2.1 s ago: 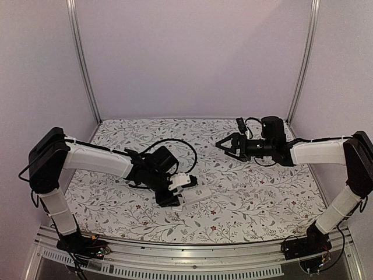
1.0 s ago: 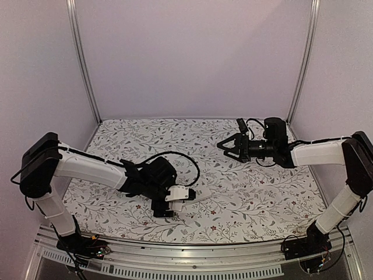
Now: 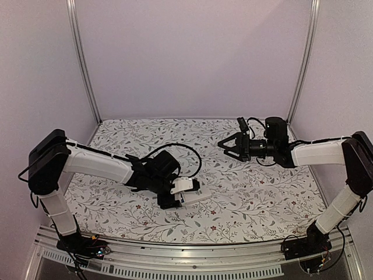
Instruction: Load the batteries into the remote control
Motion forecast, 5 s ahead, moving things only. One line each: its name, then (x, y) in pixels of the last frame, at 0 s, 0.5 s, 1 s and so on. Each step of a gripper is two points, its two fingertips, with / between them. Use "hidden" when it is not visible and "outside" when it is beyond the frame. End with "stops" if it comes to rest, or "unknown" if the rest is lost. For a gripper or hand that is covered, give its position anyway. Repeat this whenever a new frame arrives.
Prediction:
robot's left gripper: (179, 188)/(180, 206) (181, 179)/(185, 200) (156, 169)/(171, 174) (150, 191)/(159, 189) (161, 200)/(166, 199) (168, 201)/(172, 200) (169, 201)/(173, 200) (172, 200)/(176, 199) (175, 197)/(177, 197) (176, 198)/(179, 197) (176, 197)/(183, 195)
robot's right gripper: (219, 144)/(225, 152) (219, 145)/(224, 153) (208, 157)/(212, 161) (185, 179)/(187, 180) (176, 195)/(177, 195) (175, 198)/(176, 198) (176, 200)/(177, 200) (178, 199)/(178, 199) (186, 184)/(191, 185) (212, 187)/(220, 188) (212, 192)/(219, 192)

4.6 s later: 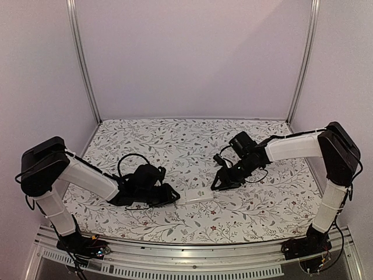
white remote control: (195, 196) (195, 196) (195, 196) (198, 194) (199, 192) stops
white battery cover: (181, 198) (181, 198) (181, 197) (184, 194) (185, 192) (185, 191) (185, 190) (185, 190) (185, 190) (185, 190) (187, 192)
robot's left gripper: (175, 198)/(180, 197) (176, 196)/(183, 195) (177, 197)/(182, 195) (181, 193)/(186, 190) (180, 193)/(186, 190) (180, 190)/(188, 188) (174, 189)/(185, 187) (175, 189)/(181, 189) (181, 190)/(183, 190) (182, 191)/(185, 191) (181, 194)/(185, 194)

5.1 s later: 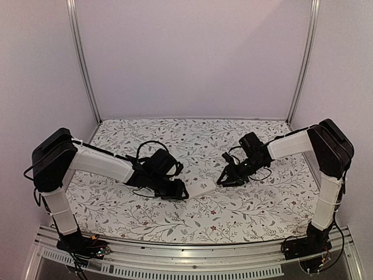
white remote control: (199, 189) (198, 190) (198, 190) (199, 190) (201, 189) (204, 180) (209, 165) (217, 154) (217, 154) (214, 159) (211, 170)
robot's left gripper: (180, 197)/(188, 197) (179, 180)/(195, 188) (182, 185)/(194, 199) (190, 188)/(197, 199) (193, 187)/(199, 198) (197, 185)/(203, 194) (207, 154)/(213, 161) (217, 151)/(218, 156) (219, 152)/(218, 157) (202, 148)/(208, 156) (172, 148)/(186, 153)
robot's right gripper: (218, 183)/(224, 185) (227, 166)/(236, 169) (238, 154)/(251, 155) (243, 146)/(256, 148) (244, 146)/(255, 147) (243, 146)/(253, 148) (241, 145)/(247, 143) (229, 145)/(228, 139) (221, 143)/(220, 140) (215, 145)/(217, 144) (206, 163)/(215, 163)

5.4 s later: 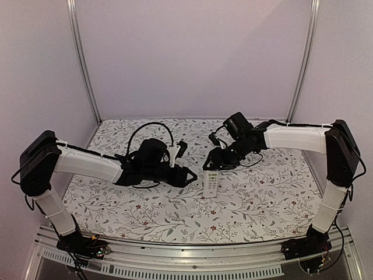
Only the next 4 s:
white remote control: (211, 180) (209, 180) (208, 180) (202, 181) (196, 179) (194, 181) stops
robot's left gripper: (186, 174)/(196, 177) (202, 172)/(210, 175) (205, 174)/(208, 175) (197, 175)/(199, 175) (192, 174)/(194, 173) (185, 177)/(192, 174) (167, 163)/(185, 162) (137, 140)/(158, 139) (135, 161)/(155, 161)
robot's right gripper: (204, 169)/(214, 169) (202, 168)/(212, 169) (201, 169)/(211, 170) (207, 158)/(223, 162) (213, 163)/(228, 168) (211, 163)/(225, 169) (214, 163)/(228, 167) (241, 152)/(257, 152) (253, 174)/(271, 173)

